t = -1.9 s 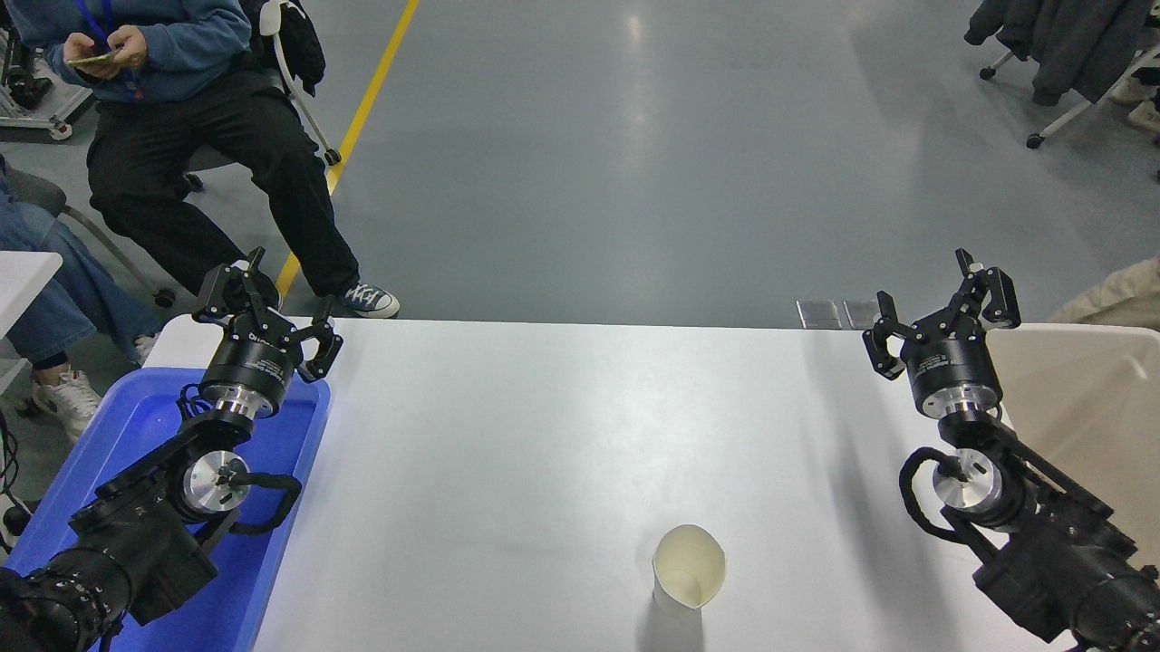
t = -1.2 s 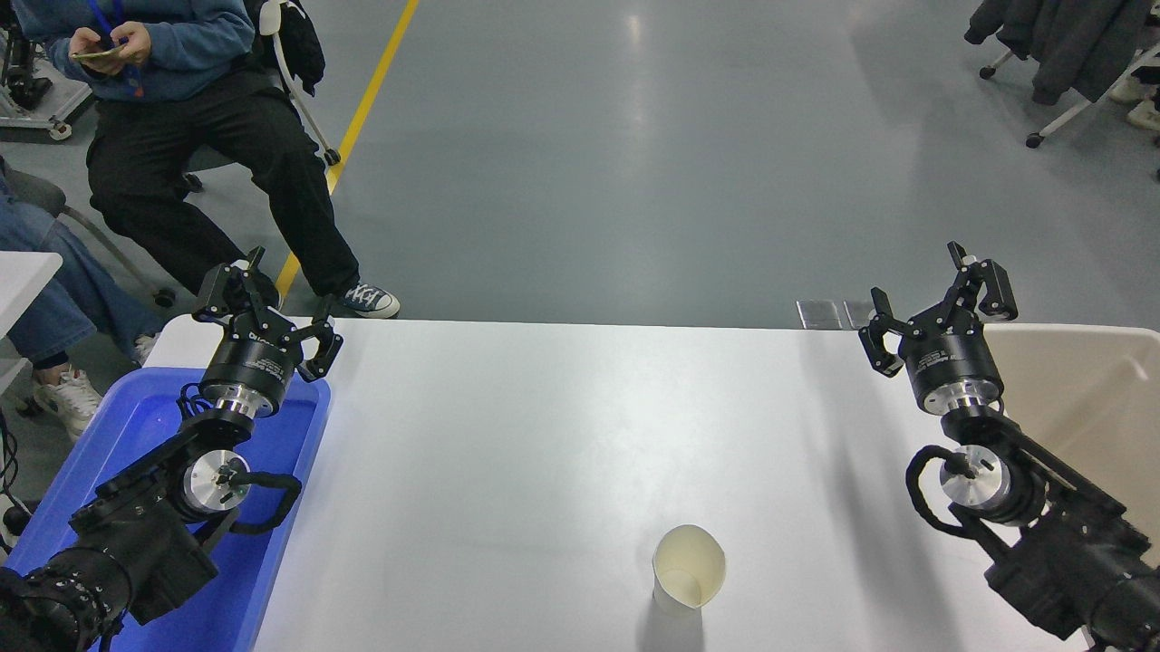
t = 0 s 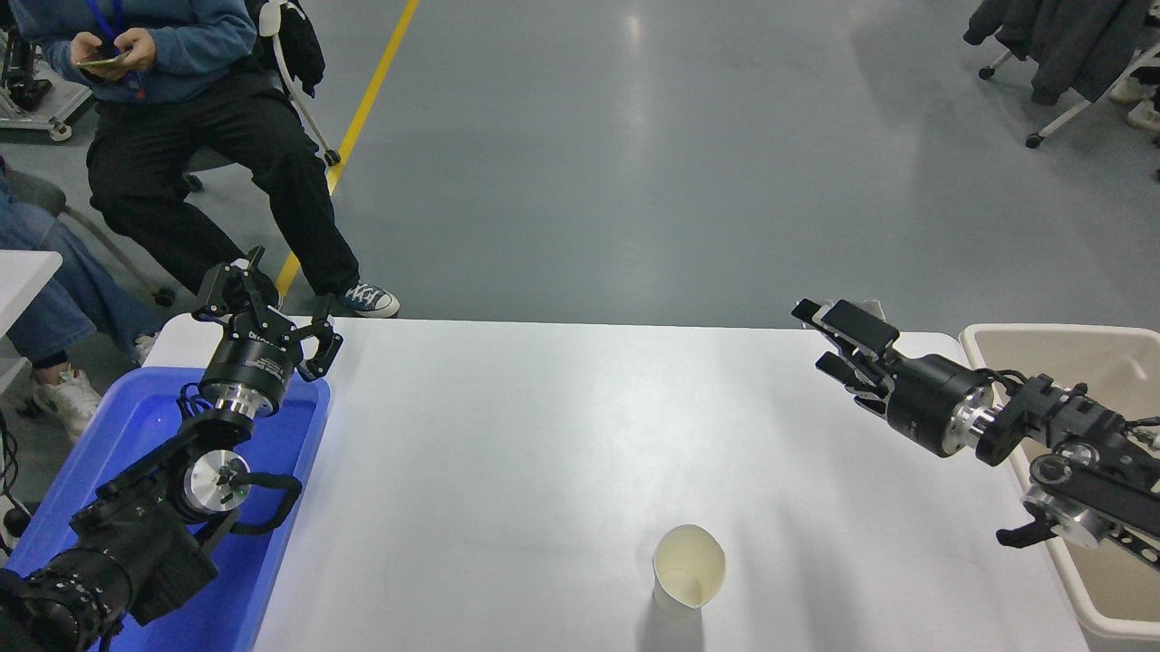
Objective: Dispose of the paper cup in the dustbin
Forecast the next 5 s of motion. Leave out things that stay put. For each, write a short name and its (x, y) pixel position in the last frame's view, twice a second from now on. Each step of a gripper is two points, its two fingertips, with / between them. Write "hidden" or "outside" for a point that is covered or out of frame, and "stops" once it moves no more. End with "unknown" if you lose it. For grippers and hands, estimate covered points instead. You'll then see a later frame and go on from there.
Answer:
white paper cup: (687, 570) (687, 570) (687, 570) (687, 570) (687, 570) (687, 570) (690, 557) (687, 489) (688, 409) (760, 335) (906, 294)
robot's right gripper: (779, 323)/(806, 363) (715, 406)/(762, 409) (659, 492)/(706, 462) (654, 550)/(695, 503) (667, 566)/(700, 514) (688, 551)/(688, 551) (687, 546)/(687, 546) (686, 473)/(686, 473) (690, 384)/(690, 384) (736, 326)/(736, 326) (942, 272)/(942, 272)

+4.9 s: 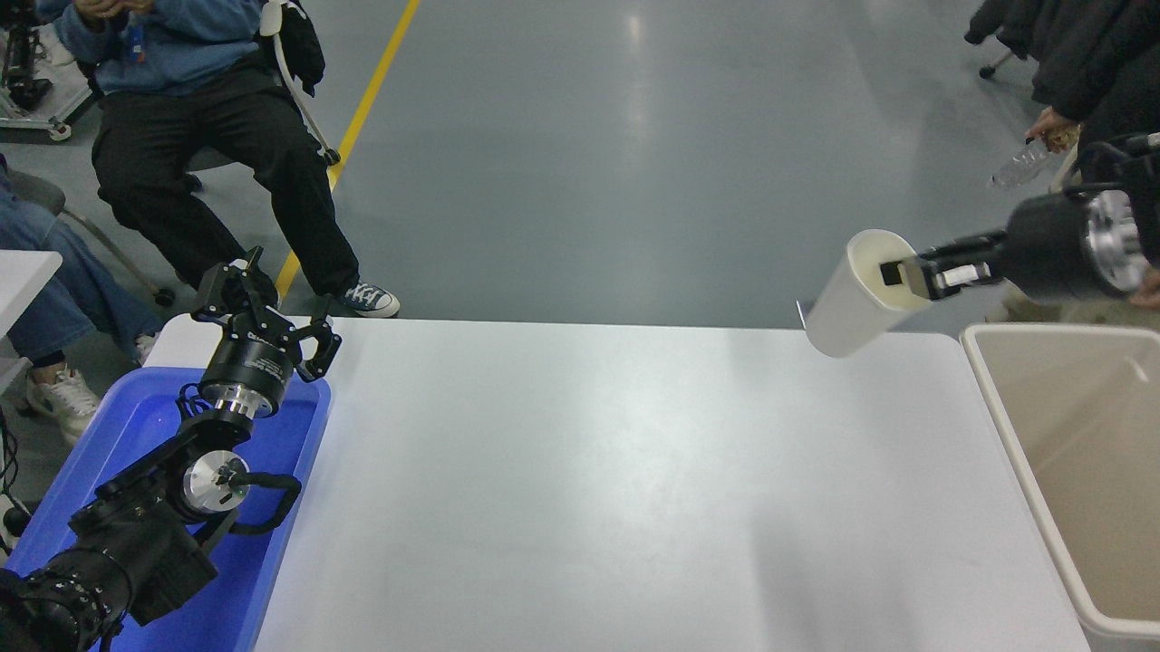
white paper cup: (865, 293) (1072, 297) (1156, 354) (1153, 389) (1151, 422) (1149, 447) (1151, 460) hidden hidden hidden hidden
robot's right gripper: (900, 274)/(900, 274) (1109, 292)/(1109, 292) outside outside outside outside outside outside outside (1122, 309)/(1079, 372) (1040, 262)/(978, 317)

